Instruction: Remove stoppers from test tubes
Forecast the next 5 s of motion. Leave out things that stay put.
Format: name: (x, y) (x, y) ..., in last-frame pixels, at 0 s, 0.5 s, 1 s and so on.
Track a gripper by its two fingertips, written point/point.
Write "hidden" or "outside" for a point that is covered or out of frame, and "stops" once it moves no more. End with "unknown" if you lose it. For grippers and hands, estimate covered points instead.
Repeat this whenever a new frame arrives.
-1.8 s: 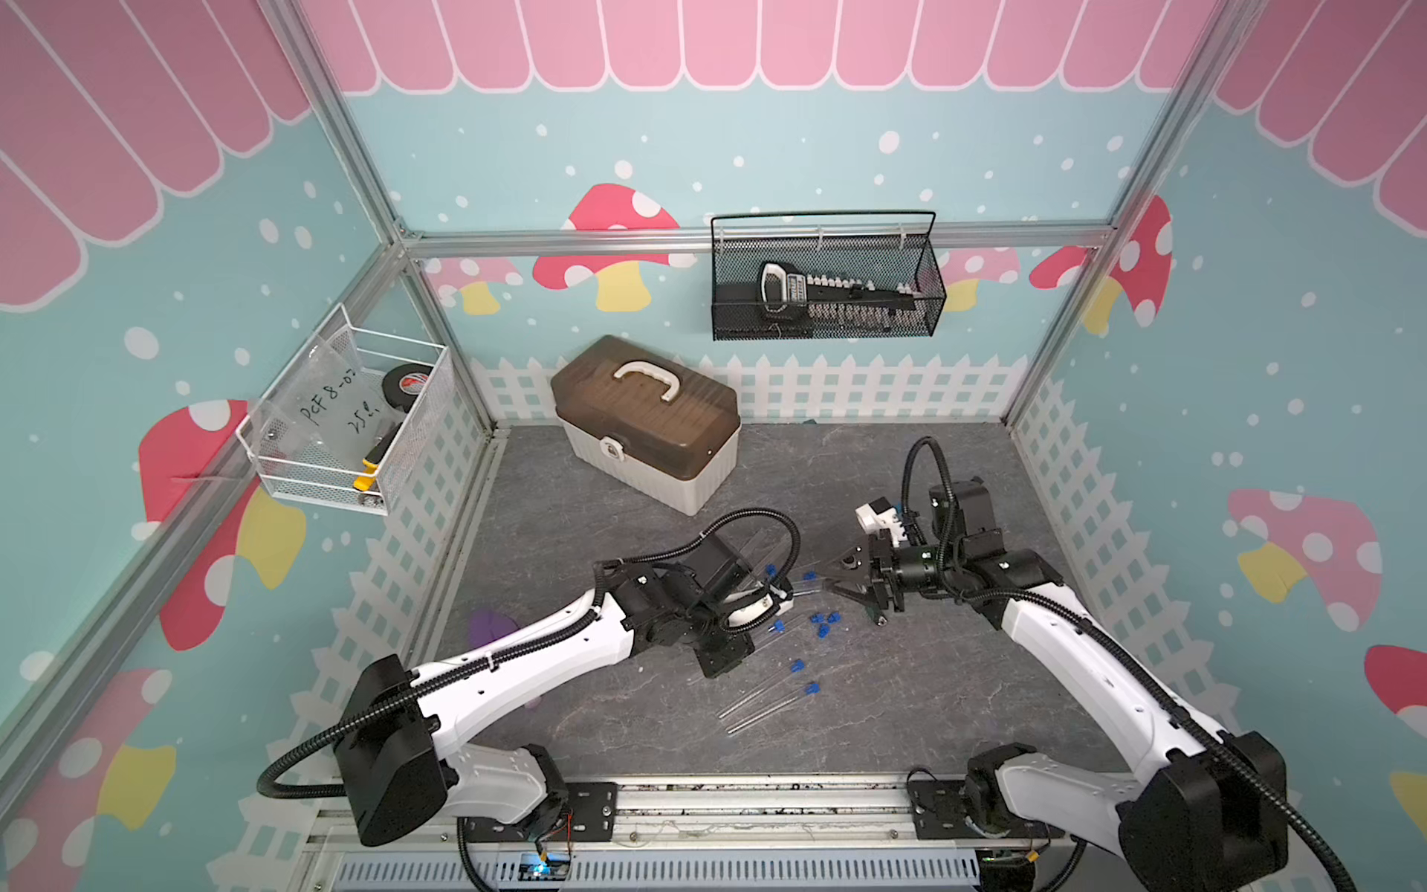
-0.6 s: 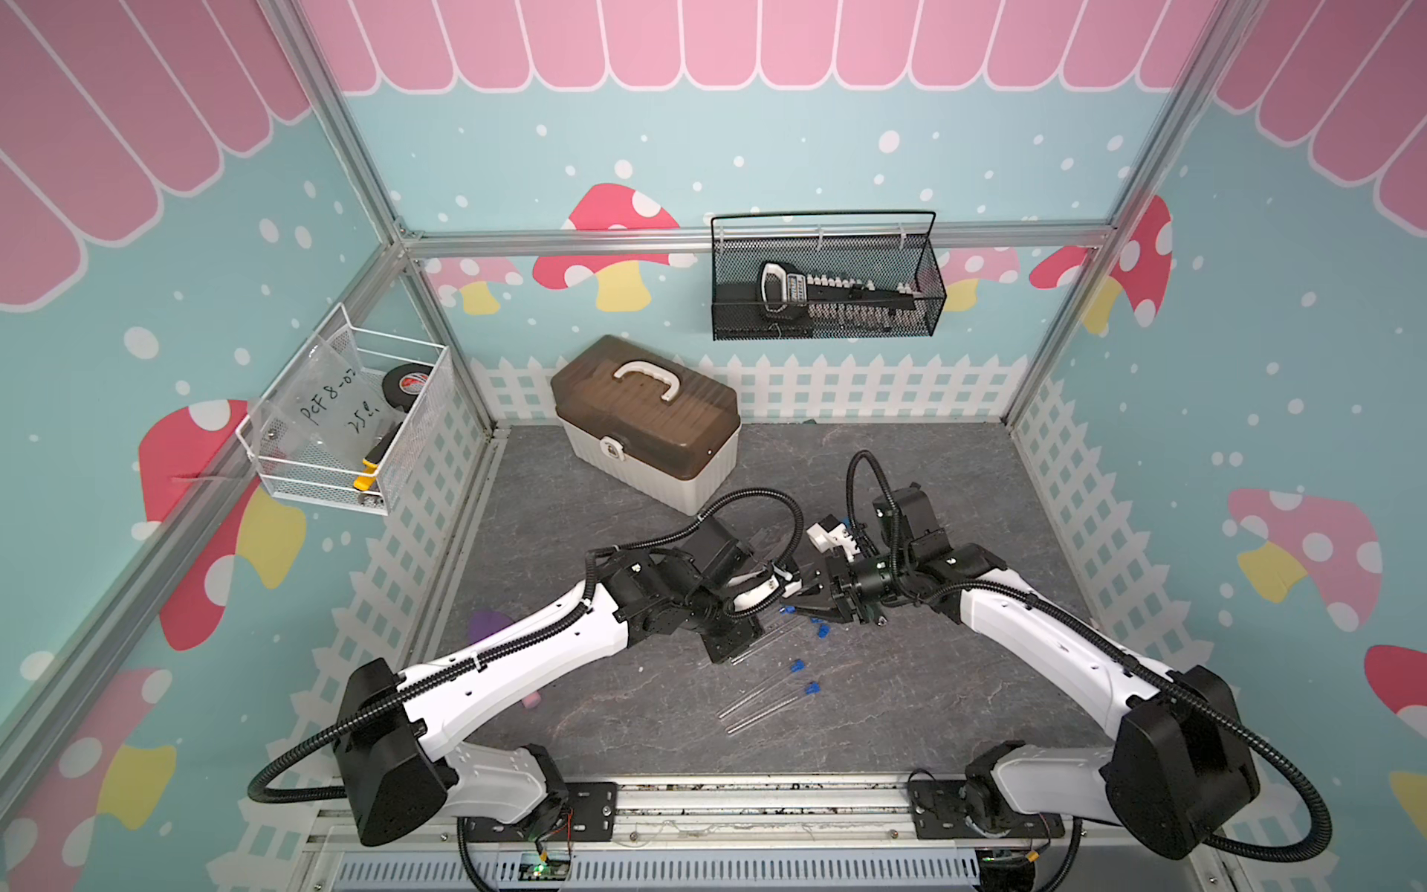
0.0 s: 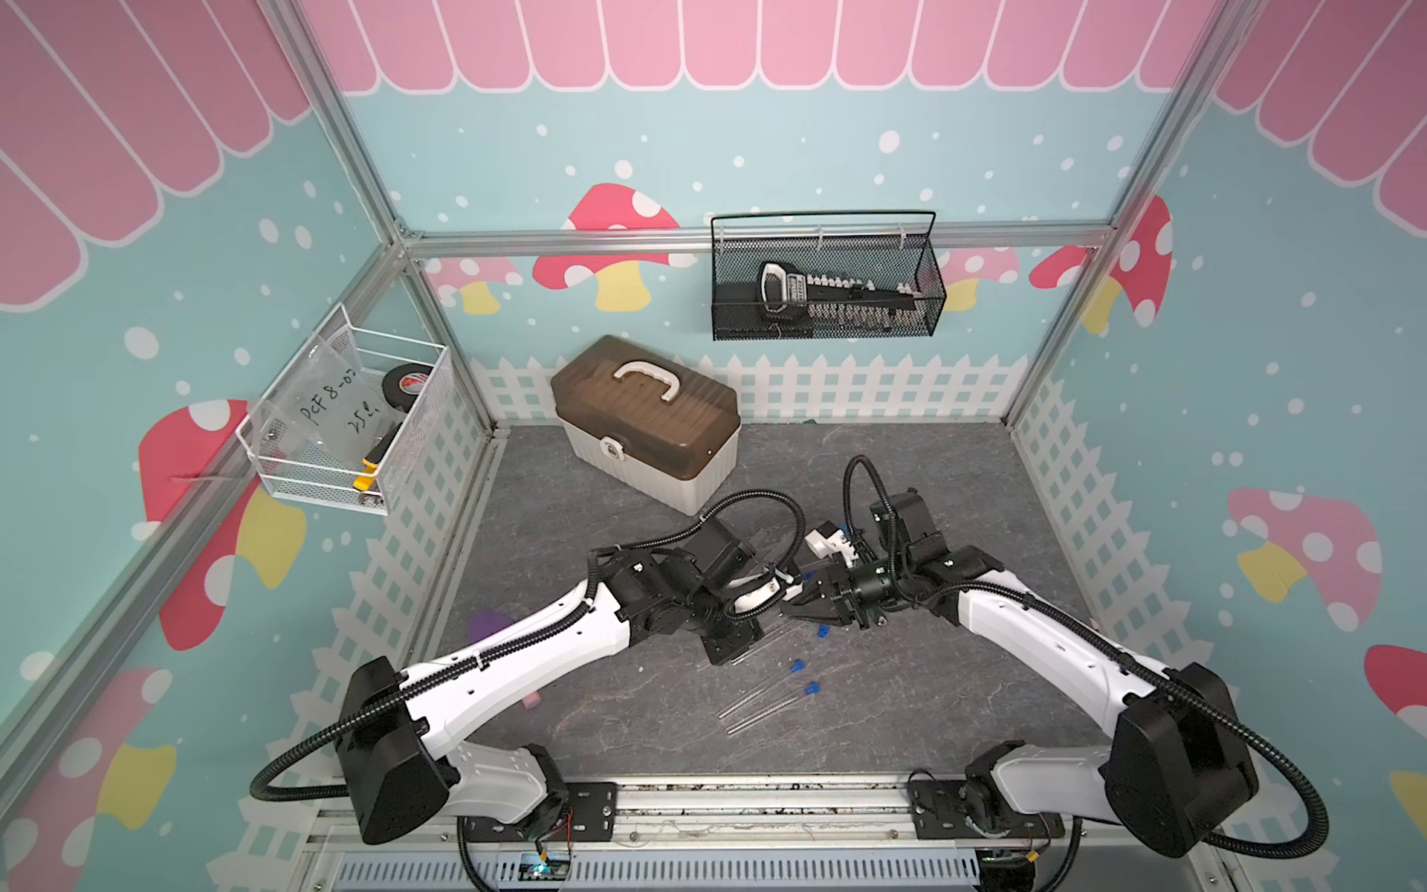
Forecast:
clear test tube: (769, 595) (758, 624) (734, 651) (741, 651) (742, 651) hidden hidden hidden hidden (742, 651) (742, 651)
clear test tube: (756, 691) (756, 691) (756, 691) (756, 691) (756, 691) (756, 691) (756, 691) (756, 691) (769, 666) (789, 627) (790, 619)
blue stopper: hidden (816, 618) hidden hidden (818, 654) (806, 655) hidden hidden hidden (805, 656) (805, 656)
blue stopper: (796, 665) (796, 665) (796, 665) (796, 665) (796, 665) (796, 665) hidden hidden hidden (821, 607) (819, 605)
robot's left gripper: (756, 629)/(757, 633) (742, 648)/(743, 652) (750, 644)/(751, 647) (758, 636)/(763, 645) (754, 629)/(763, 644) (769, 657)/(781, 672) (764, 678)/(774, 691) (769, 685)/(772, 688) (760, 660)/(762, 664) (772, 640)/(774, 644) (771, 638)/(773, 642)
robot's right gripper: (784, 609)/(785, 611) (819, 618)/(821, 620) (832, 661)/(835, 662) (832, 661)/(836, 663) (830, 644)/(848, 655) (837, 654)/(856, 665) (840, 662)/(859, 673) (841, 662)/(859, 672) (833, 651)/(856, 665) (804, 609)/(820, 625) (797, 609)/(809, 621)

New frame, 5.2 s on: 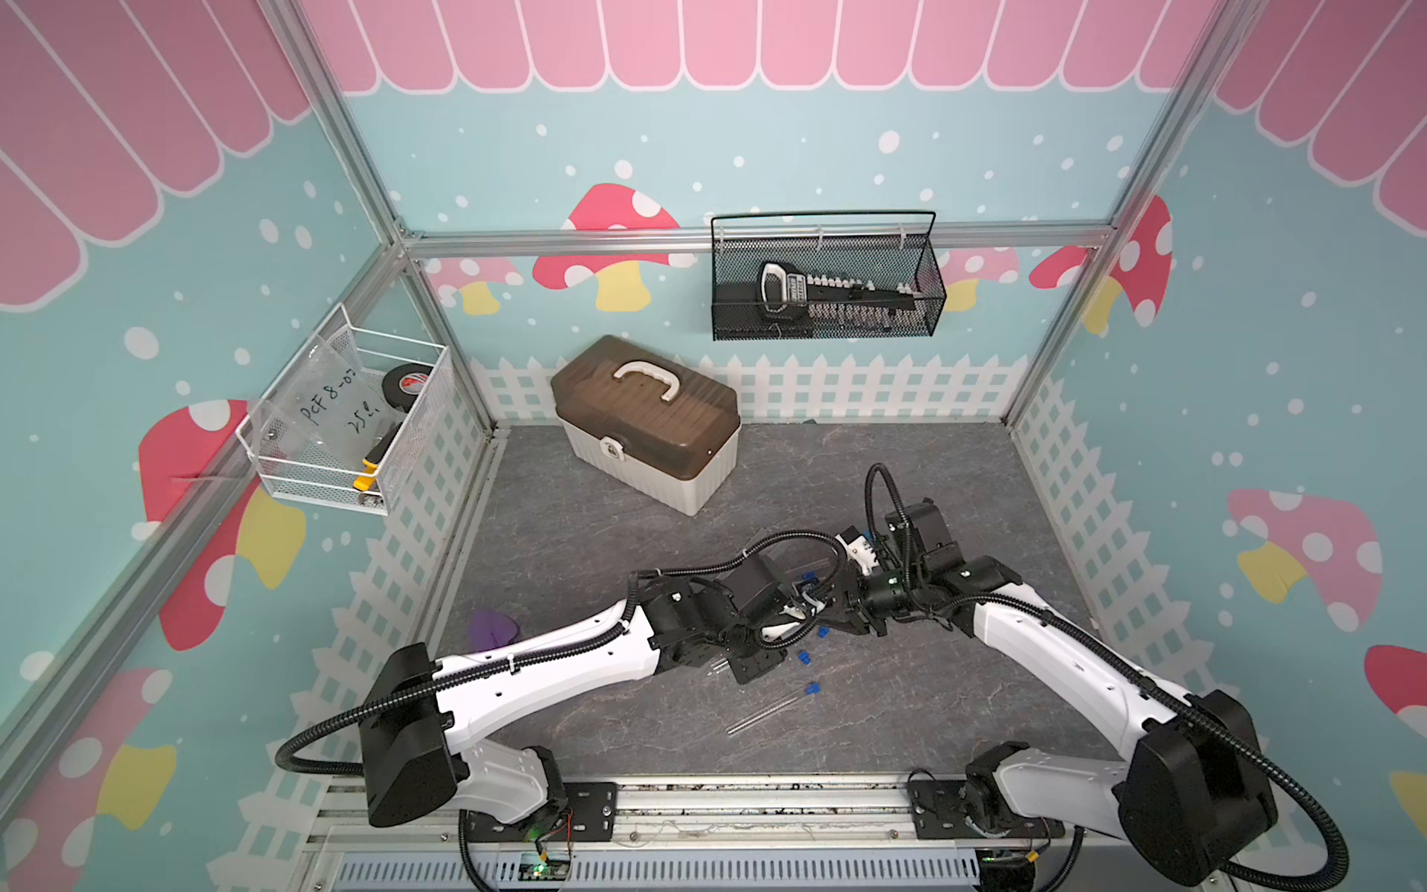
clear test tube: (789, 618) (783, 615) (762, 612) (757, 606) (763, 602) (766, 604) (771, 609) (755, 621) (749, 625) (758, 618) (760, 615)
blue stopper: (818, 604) hidden (778, 591) (790, 588) (798, 586) (803, 590) (812, 598) (791, 607) (784, 610) (795, 603) (795, 600)
robot's left gripper: (771, 637)/(774, 641) (768, 637)/(770, 640) (744, 627)/(746, 631) (743, 619)/(744, 623) (756, 609)/(758, 613) (756, 611)/(758, 615) (769, 615)/(770, 619) (746, 628)/(746, 628) (725, 610)/(739, 646) (738, 605)/(752, 638) (750, 620)/(752, 625)
robot's right gripper: (798, 610)/(805, 617) (797, 610)/(800, 614) (820, 583)/(820, 585) (794, 587)/(806, 609) (785, 587)/(789, 594) (790, 591)/(792, 595) (807, 595)/(808, 600) (835, 565)/(836, 569) (833, 582)/(835, 585) (804, 588)/(806, 592) (792, 590)/(794, 593)

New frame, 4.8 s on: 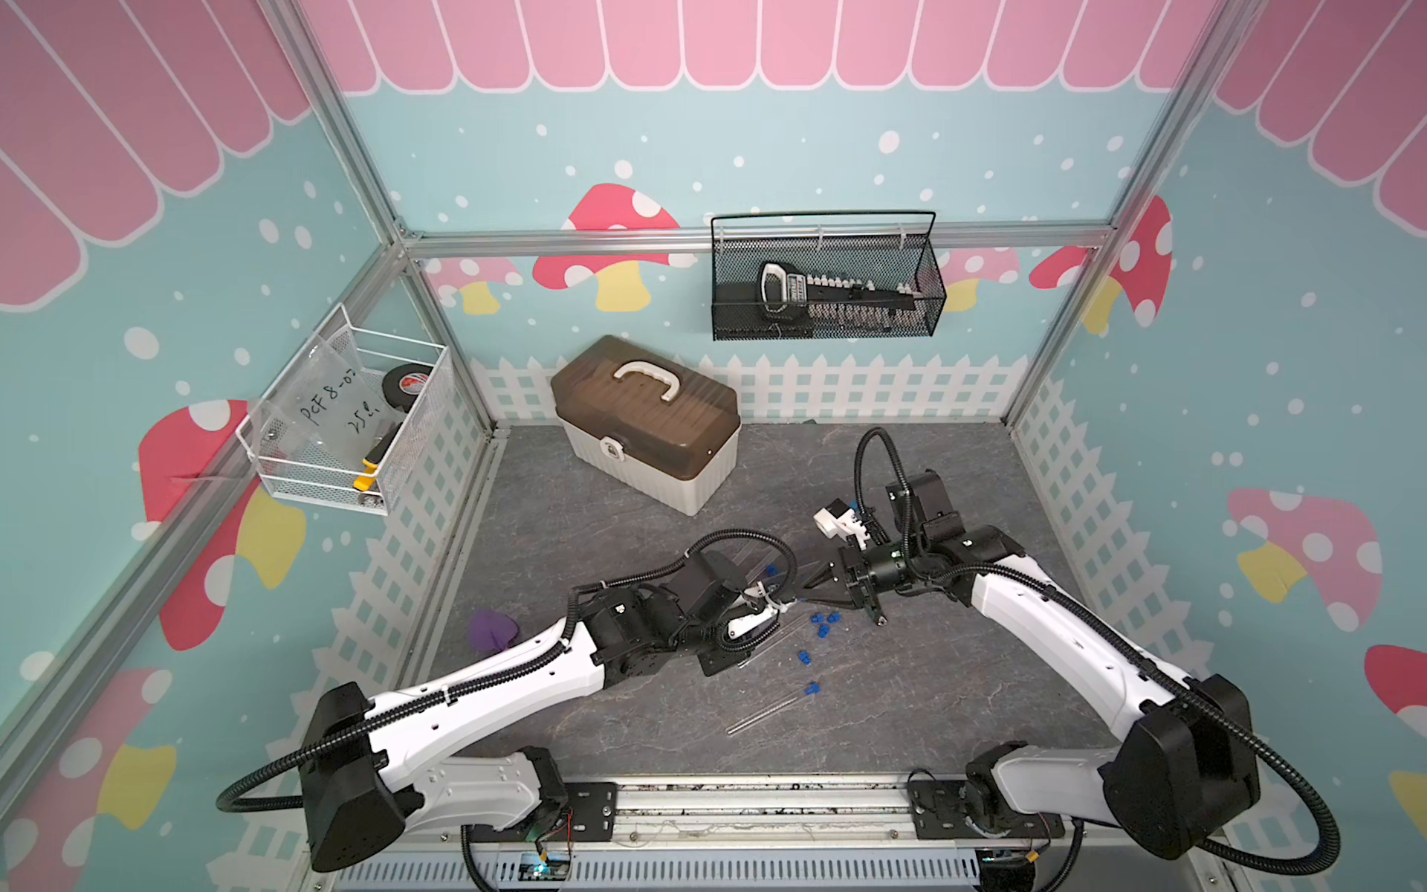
clear test tube: (760, 615) (759, 615) (757, 615) (756, 616) (755, 618) (754, 619) (757, 624) (762, 632) (755, 634) (769, 635) (771, 646)
blue stopper: (796, 600) (794, 600) (793, 600) (791, 600) (790, 600) (790, 600) (797, 604) (811, 612) (838, 600) hidden hidden
robot's left gripper: (749, 620)/(751, 625) (749, 620)/(751, 625) (746, 619)/(749, 625) (744, 619)/(746, 625) (741, 622)/(743, 628) (739, 622)/(741, 628) (739, 627)/(741, 633) (754, 632)/(756, 637) (722, 637)/(724, 643) (743, 654)/(745, 659) (769, 656)/(771, 661)
robot's right gripper: (792, 591)/(794, 595) (789, 589)/(794, 598) (789, 591)/(794, 600) (791, 594)/(793, 597) (789, 590)/(793, 597) (785, 593)/(788, 598) (790, 600)/(792, 602) (808, 608)/(810, 609) (838, 601)/(839, 603) (848, 644)/(850, 646) (850, 649)/(853, 651)

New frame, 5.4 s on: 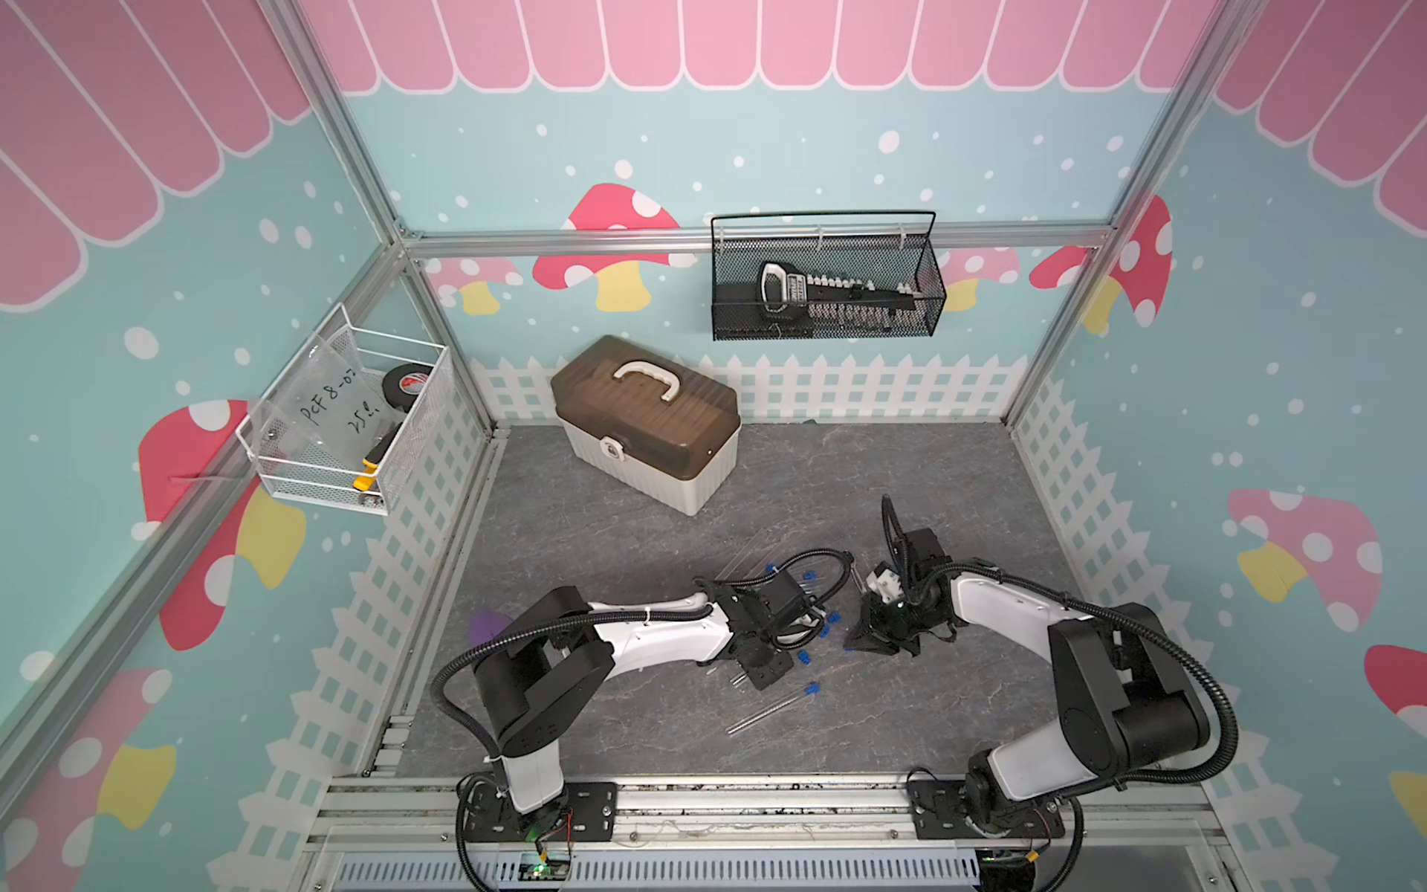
clear test tube: (767, 711) (767, 711) (767, 711) (767, 711) (767, 711) (770, 671) (778, 571) (759, 581) (741, 615) stops
blue stopper: (812, 687) (812, 687) (812, 687) hidden hidden hidden (814, 551) (800, 569) (777, 599) stops
robot's left gripper: (767, 653)/(777, 668) (767, 627)/(785, 651) (774, 669)/(790, 692) (776, 703)/(791, 723) (780, 713)/(783, 717) (762, 683)/(764, 685) (777, 583)/(779, 586) (762, 601)/(763, 604) (734, 617)/(735, 620) stops
robot's right gripper: (847, 644)/(851, 646) (837, 632)/(858, 643) (855, 640)/(878, 650) (860, 647)/(882, 657) (862, 652)/(885, 662) (858, 636)/(883, 647) (839, 566)/(861, 578) (807, 540)/(829, 551) (777, 588)/(799, 598) (772, 598)/(787, 607) (771, 591)/(780, 598)

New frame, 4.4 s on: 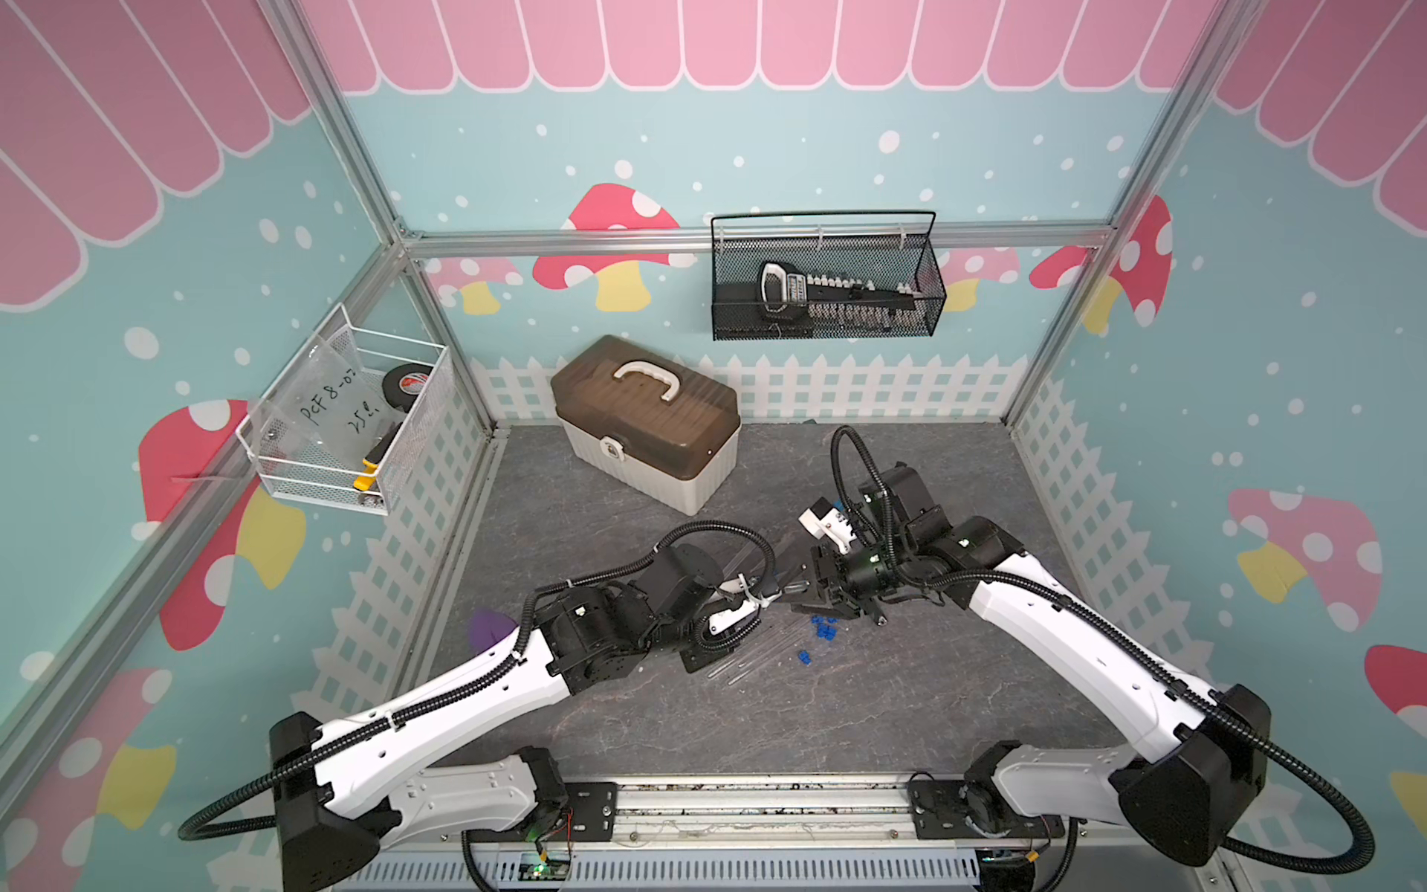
robot's left gripper: (736, 612)/(738, 615) (738, 611)/(739, 614) (735, 613)/(736, 615) (735, 616)/(736, 619) (734, 614)/(736, 618) (719, 586)/(747, 649) (707, 594)/(726, 634) (713, 605)/(723, 627) (718, 615)/(721, 621) (716, 606)/(718, 612) (718, 596)/(720, 602)
robot's right gripper: (771, 596)/(791, 607) (771, 594)/(782, 601) (772, 593)/(775, 596) (765, 593)/(774, 600) (763, 591)/(767, 594) (757, 584)/(760, 587) (758, 583)/(761, 586) (758, 583)/(761, 586) (758, 585)/(762, 588) (767, 577)/(784, 592) (762, 578)/(775, 592)

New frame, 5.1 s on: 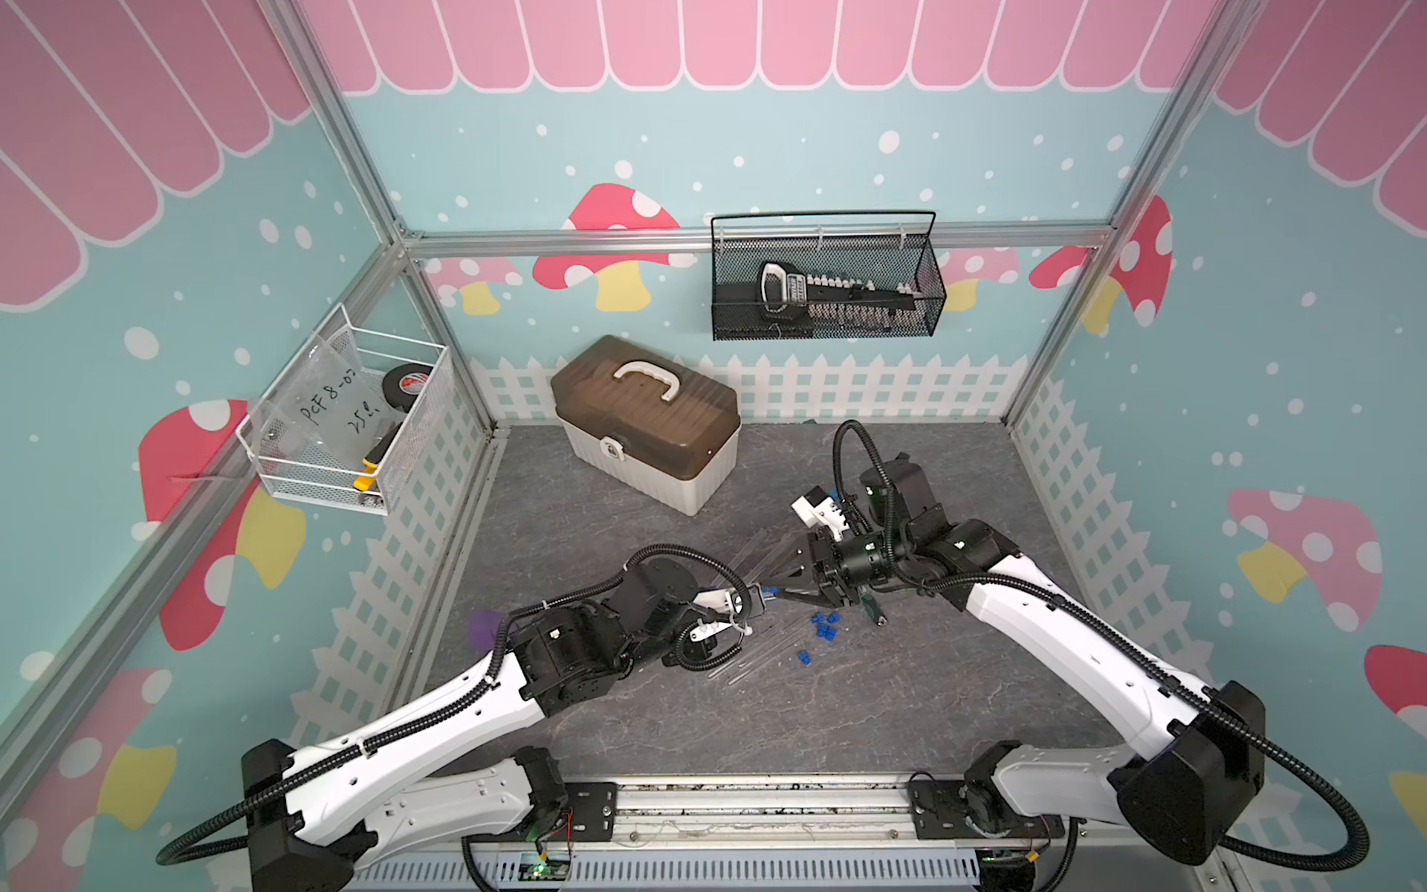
clear test tube: (729, 615) (729, 612) (729, 614) (729, 615) (729, 615) (729, 618) (729, 622) (738, 624) (738, 624) (722, 640) (763, 657)
blue stopper: (771, 591) (768, 594) (769, 598) (767, 598) (767, 598) (767, 600) (767, 602) (787, 604) (796, 600) (812, 566) (830, 625)
robot's left gripper: (717, 596)/(719, 602) (717, 613)/(719, 619) (718, 621)/(720, 626) (718, 622)/(721, 627) (718, 623)/(720, 629) (717, 624)/(719, 630) (717, 626)/(719, 632) (736, 624)/(737, 630) (743, 619)/(745, 625) (707, 640)/(709, 646) (737, 645)/(740, 650)
robot's right gripper: (761, 579)/(774, 591) (759, 579)/(770, 590) (760, 585)/(766, 591) (762, 595)/(768, 601) (763, 598)/(769, 603) (759, 595)/(764, 599) (762, 598)/(766, 600) (788, 600)/(790, 603) (801, 593)/(804, 595) (806, 557)/(808, 560) (839, 652)/(843, 654)

